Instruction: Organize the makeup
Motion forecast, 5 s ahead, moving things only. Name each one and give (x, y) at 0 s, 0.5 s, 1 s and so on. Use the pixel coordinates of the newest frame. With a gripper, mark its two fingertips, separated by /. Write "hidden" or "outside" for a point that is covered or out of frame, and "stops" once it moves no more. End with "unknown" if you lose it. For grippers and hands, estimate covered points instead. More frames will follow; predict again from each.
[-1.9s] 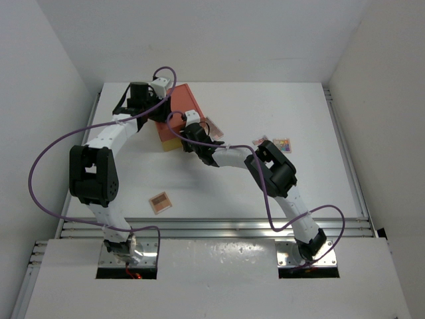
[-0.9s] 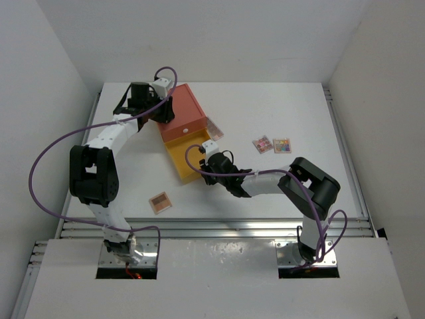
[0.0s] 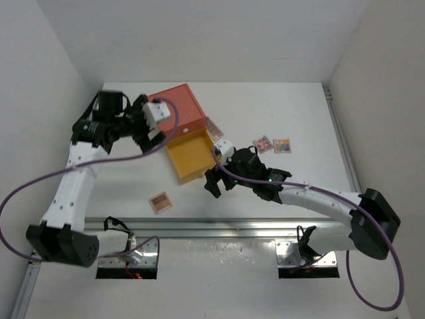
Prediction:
square brown eyeshadow palette: (160, 203) (160, 203) (160, 203) hidden hidden hidden (184, 172) (196, 155) hidden (196, 158) (196, 158)
robot's left gripper: (153, 117)/(164, 141) (158, 191)/(165, 212) (161, 183)/(155, 206) (170, 200)/(151, 214) (172, 198)/(152, 210) (169, 201)/(155, 210) (183, 172)/(175, 189) (196, 145)/(201, 158) (192, 147)/(200, 159) (192, 139)/(202, 155) (180, 90)/(195, 104)
robot's right gripper: (205, 186)/(221, 170) (216, 195)/(233, 179) (217, 197)/(234, 181) (223, 201)/(240, 185) (223, 200)/(240, 185) (225, 198)/(243, 183) (245, 157)/(268, 153) (264, 141)/(285, 143) (265, 140)/(285, 142) (272, 146)/(292, 145) (273, 146)/(291, 145)

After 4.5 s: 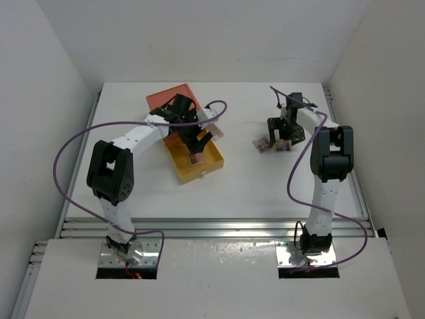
multicolour eyeshadow palette: (282, 146) (284, 146) (285, 148) (285, 147) (275, 145) (222, 154) (194, 159) stops
robot's left gripper: (193, 135)/(203, 151) (177, 90)/(193, 103) (175, 94)/(191, 107) (165, 96)/(181, 107) (162, 99)/(178, 110) (161, 99)/(178, 109) (159, 99)/(176, 108) stops
robot's right gripper: (272, 146)/(292, 145) (274, 147)/(292, 145) (279, 153)/(297, 152) (277, 151)/(291, 148) (269, 141)/(283, 137) (196, 131)/(209, 125) (189, 161)/(202, 156) (182, 152)/(199, 145) (236, 127)/(255, 117) (255, 154)/(270, 143) (258, 152)/(267, 146)

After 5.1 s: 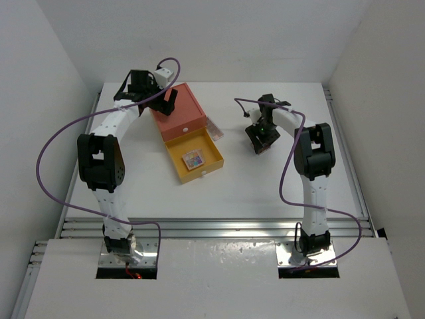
small pink eyeshadow palette: (263, 145) hidden (190, 157) (186, 159) stops
robot's left gripper: (156, 99)/(173, 108) (156, 98)/(173, 108) (156, 98)/(173, 108) (154, 98)/(171, 108) (153, 98)/(171, 108) (149, 98)/(167, 107) stops
robot's right gripper: (258, 152)/(268, 146) (219, 135)/(231, 132) (187, 158)/(198, 154) (184, 163)/(199, 156) (192, 126)/(207, 121) (217, 125)/(232, 121) (210, 137)/(223, 131) (218, 135)/(219, 134) (239, 143)/(246, 140) (215, 134)/(222, 132) (211, 133)/(216, 131)

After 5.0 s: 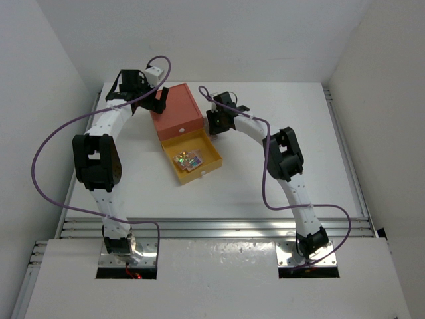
yellow drawer: (192, 156) (192, 156) (190, 156) (184, 157) (178, 158) stops
square brown eyeshadow palette: (195, 158) (195, 158) (193, 159) (187, 160) (181, 161) stops
multicolour eyeshadow palette: (192, 161) (192, 161) (191, 162) (186, 163) (181, 164) stops
small pink eyeshadow palette: (183, 160) (183, 160) (182, 161) (177, 162) (171, 163) stops
long nude eyeshadow palette: (210, 129) (209, 128) (209, 128) (209, 128) (209, 128) (209, 128) (211, 129) (211, 120) (177, 153) (181, 154) (183, 151)
robot's right gripper: (211, 133)/(216, 131) (231, 141)/(234, 140) (227, 146)/(237, 142) (205, 152)/(214, 149) (204, 139)/(219, 132) (207, 138)/(219, 132) (214, 143)/(222, 139) (218, 132)/(225, 124) (190, 160)/(191, 151) (187, 160)/(191, 143) (190, 142)/(192, 138)

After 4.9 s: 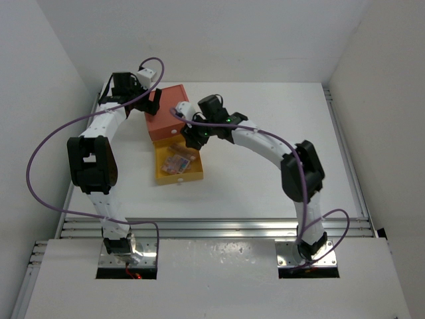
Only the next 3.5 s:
yellow drawer: (178, 158) (178, 158) (177, 150) (174, 136) (171, 126) stops
robot's left gripper: (140, 99)/(159, 108) (141, 99)/(159, 107) (142, 98)/(160, 107) (143, 97)/(160, 107) (143, 96)/(161, 106) (134, 93)/(152, 101) (86, 118)/(109, 119) (88, 131)/(111, 131)
robot's right gripper: (187, 145)/(191, 136) (186, 188)/(186, 187) (187, 177)/(187, 177) (183, 146)/(183, 146) (185, 141)/(185, 140) (236, 122)/(250, 120) (284, 129)/(307, 134) (278, 125)/(301, 130)

